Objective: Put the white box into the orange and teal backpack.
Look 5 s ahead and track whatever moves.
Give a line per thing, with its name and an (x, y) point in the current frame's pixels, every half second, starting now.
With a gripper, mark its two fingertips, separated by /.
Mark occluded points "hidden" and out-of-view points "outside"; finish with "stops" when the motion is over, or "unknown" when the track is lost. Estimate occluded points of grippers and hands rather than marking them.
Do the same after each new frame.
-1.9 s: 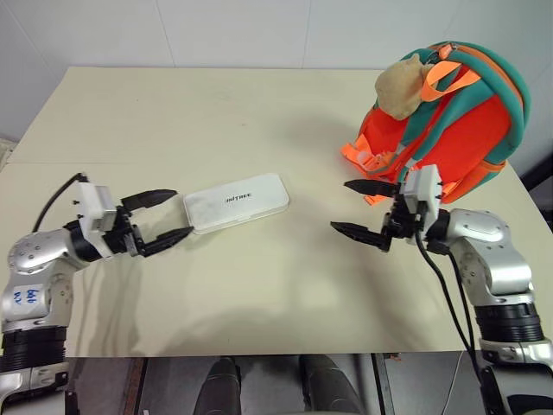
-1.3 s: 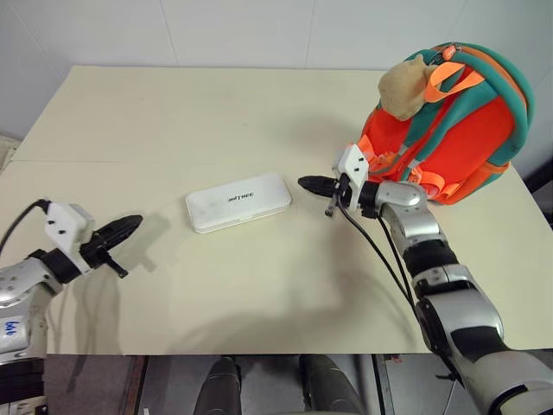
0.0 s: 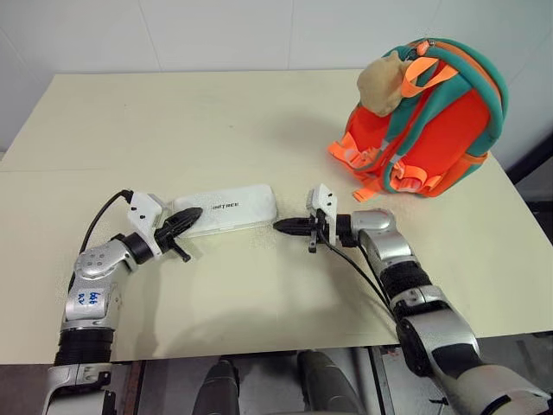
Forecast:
white plastic box: (225, 210) (227, 210) (228, 210) (231, 218) (253, 235) (269, 250) (268, 252) (268, 252) (270, 254) (270, 254) (265, 252)
orange and teal backpack: (425, 120) (431, 121) (433, 121) (436, 122) (445, 126) (443, 124) (443, 124) (443, 124) (453, 126) stops
tan plush zipper charm: (382, 85) (388, 86) (389, 86) (392, 86) (401, 89) (400, 88) (400, 88) (400, 88) (409, 88) stops
left gripper: (201, 208)/(202, 212) (168, 203)/(170, 206) (178, 208)/(180, 211) (183, 212)/(185, 215) (205, 231)/(207, 234) (228, 247)/(230, 251) (194, 244)/(195, 247) (172, 227)/(187, 234) (195, 252)/(203, 252) (208, 259)/(217, 260) (219, 262)/(232, 262)
right gripper: (273, 224)/(273, 227) (291, 210)/(291, 213) (282, 201)/(282, 204) (283, 216)/(283, 219) (306, 234)/(306, 237) (324, 254)/(324, 258) (324, 251)/(324, 253) (359, 236)/(354, 261) (345, 234)/(336, 260) (332, 252)/(324, 278) (322, 258)/(312, 284)

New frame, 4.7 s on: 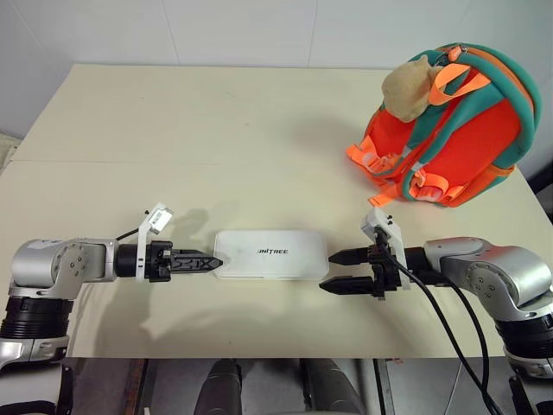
white plastic box: (270, 254) (264, 250) (263, 250) (267, 252) (271, 248) (259, 227) (249, 222) (247, 226) (231, 213) (203, 193) (180, 180)
orange and teal backpack: (453, 126) (457, 129) (459, 130) (456, 129) (456, 129) (455, 127) (449, 125) (439, 120) (417, 124) (387, 132) (349, 192)
tan plush zipper charm: (409, 88) (414, 91) (416, 91) (413, 91) (413, 91) (412, 89) (405, 86) (390, 79) (365, 79) (330, 83) (302, 174)
left gripper: (213, 262)/(223, 263) (223, 260)/(235, 259) (228, 261)/(241, 257) (230, 267)/(243, 260) (233, 265)/(246, 260) (225, 250)/(236, 244) (218, 247)/(227, 241) (216, 252)/(226, 246) (203, 243)/(211, 236) (179, 229)/(186, 221) (158, 222)/(164, 214)
right gripper: (327, 259)/(319, 285) (320, 257)/(310, 283) (319, 258)/(310, 285) (325, 264)/(317, 292) (330, 268)/(323, 297) (385, 201)/(377, 208) (405, 157)/(400, 148) (374, 145)/(368, 136) (350, 145)/(344, 137) (317, 156)/(310, 148) (328, 253)/(333, 259)

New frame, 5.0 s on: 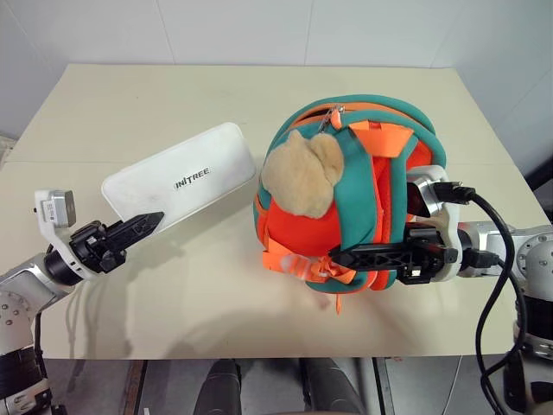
white plastic box: (180, 180) (187, 140) (201, 134) (208, 143) (213, 136) (221, 131) (208, 146) (208, 162) (238, 168) (284, 172) (302, 177)
orange and teal backpack: (349, 192) (351, 198) (349, 200) (349, 201) (348, 202) (346, 199) (346, 197) (345, 195) (347, 197) (346, 199) (343, 203)
tan plush zipper charm: (302, 174) (309, 193) (304, 192) (300, 192) (297, 193) (294, 188) (293, 186) (292, 180) (291, 182) (283, 185) (277, 191)
left gripper: (158, 222)/(164, 214) (159, 202)/(165, 191) (170, 191)/(181, 190) (176, 186)/(190, 195) (178, 182)/(192, 191) (182, 180)/(196, 191) (176, 179)/(187, 200) (179, 175)/(187, 200) (213, 172)/(213, 193) (267, 175)/(264, 192) (286, 176)/(280, 201)
right gripper: (328, 253)/(333, 259) (334, 258)/(338, 262) (328, 259)/(331, 263) (323, 260)/(326, 264) (318, 260)/(321, 263) (315, 258)/(317, 262) (313, 256)/(315, 260) (312, 256)/(314, 260) (310, 257)/(312, 261) (302, 259)/(304, 264) (295, 263)/(297, 267)

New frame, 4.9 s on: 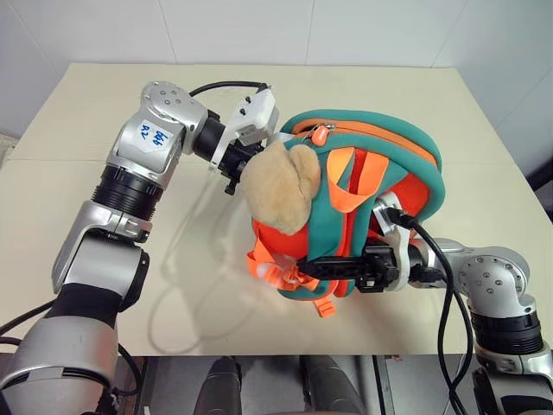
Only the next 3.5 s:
orange and teal backpack: (346, 201) (336, 205) (337, 202) (334, 200) (325, 199) (327, 190) (327, 182) (326, 190)
tan plush zipper charm: (279, 187) (270, 201) (273, 192) (265, 190) (216, 193) (233, 239) (232, 227) (221, 220)
left gripper: (290, 176)/(287, 194) (269, 171)/(253, 222) (252, 159)/(242, 215) (266, 165)/(264, 217) (208, 178)/(211, 200) (227, 228)/(230, 245) (221, 219)/(226, 246) (204, 216)/(209, 256)
right gripper: (296, 263)/(298, 267) (293, 261)/(294, 266) (291, 259)/(292, 263) (287, 257)/(289, 261) (285, 254)/(287, 258) (282, 240)/(281, 245) (311, 217)/(305, 243) (348, 218)/(338, 259)

